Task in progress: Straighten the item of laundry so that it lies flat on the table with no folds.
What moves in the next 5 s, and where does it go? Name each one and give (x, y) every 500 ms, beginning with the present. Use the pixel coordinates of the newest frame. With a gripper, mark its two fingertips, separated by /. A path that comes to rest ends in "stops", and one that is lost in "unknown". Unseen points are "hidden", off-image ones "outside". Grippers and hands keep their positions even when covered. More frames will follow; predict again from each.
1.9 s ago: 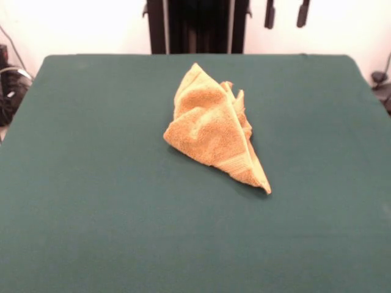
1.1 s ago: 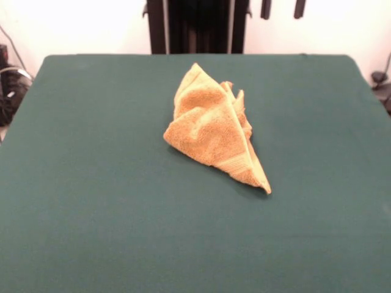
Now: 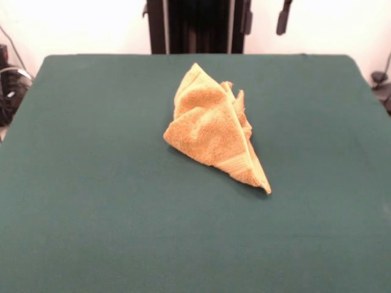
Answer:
gripper: (277, 38)/(252, 37) (270, 55)/(244, 54) (261, 65)/(235, 63) (240, 64)/(214, 62) (223, 64)/(196, 61) (205, 65)/(178, 62) (195, 71)/(169, 68) (199, 72)/(173, 69) (210, 72)/(185, 69) (219, 72)/(193, 70) (220, 74)/(194, 72)

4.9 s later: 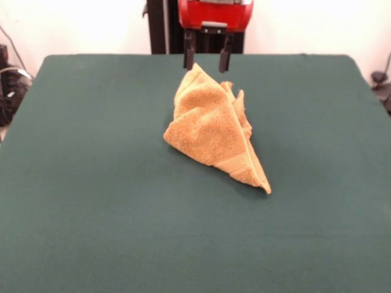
gripper: (220, 74)/(194, 72) (220, 74)/(194, 72) (220, 77)/(194, 75) (219, 92)/(194, 90) (217, 93)/(193, 91) (220, 84)/(197, 82) (220, 72)/(198, 70) (212, 77)/(190, 76) (213, 86)/(191, 85) (209, 87)/(196, 86) (202, 87)/(202, 87)

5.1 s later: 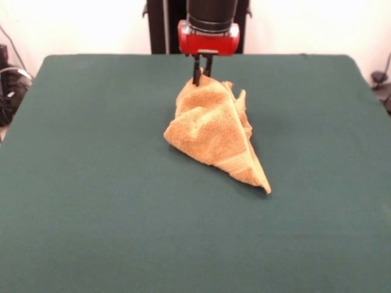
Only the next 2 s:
orange towel: (215, 130) (214, 130) (221, 110) (218, 119) (216, 136)
gripper: (202, 87)/(202, 87) (201, 83)/(201, 83) (204, 47)/(204, 47) (192, 61)/(192, 61) (159, 102)/(159, 102)

